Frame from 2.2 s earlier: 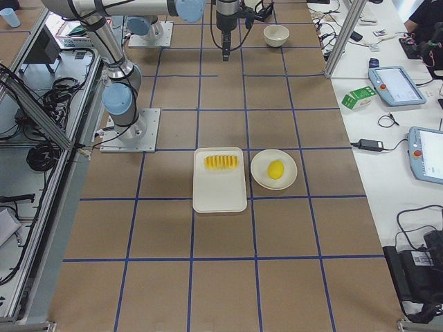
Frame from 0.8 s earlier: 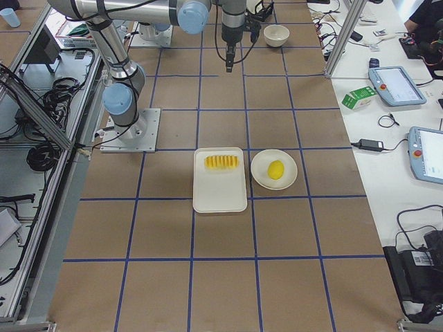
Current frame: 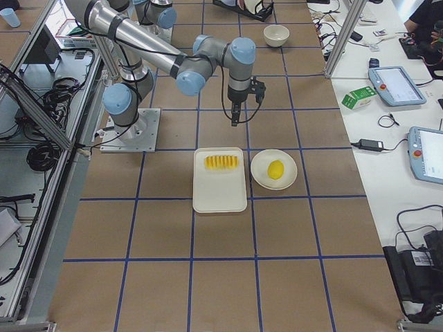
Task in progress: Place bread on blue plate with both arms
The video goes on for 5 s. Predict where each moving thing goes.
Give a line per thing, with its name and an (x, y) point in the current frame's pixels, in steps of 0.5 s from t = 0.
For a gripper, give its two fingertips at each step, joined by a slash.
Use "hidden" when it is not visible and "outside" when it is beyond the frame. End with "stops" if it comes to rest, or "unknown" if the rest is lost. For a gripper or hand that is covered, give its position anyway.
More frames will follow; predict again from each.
yellow ridged bread: (221, 162) (221, 162) (221, 162) (221, 162) (221, 161) (221, 161) (224, 152) (229, 138) (233, 122) (238, 107) (239, 100)
robot gripper: (234, 126)/(235, 121) (232, 144)/(233, 139) (230, 162)/(231, 156) (229, 163)/(230, 157) (228, 164)/(228, 159) (226, 165)/(227, 160) (230, 156)/(231, 150) (234, 141)/(235, 136) (238, 125)/(239, 120) (243, 109)/(243, 104) (244, 103)/(245, 98)

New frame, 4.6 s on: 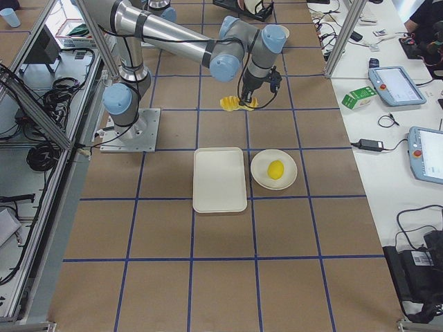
yellow ridged bread: (239, 103) (239, 99) (239, 96) (240, 89) (242, 77) (244, 66) (241, 67) (238, 67) stops
robot gripper: (244, 106)/(244, 101) (244, 102)/(245, 97) (244, 99)/(245, 94) (245, 91)/(245, 87) (246, 80)/(246, 75) (247, 68)/(247, 64) (244, 69)/(244, 64) (241, 69)/(241, 65) stops

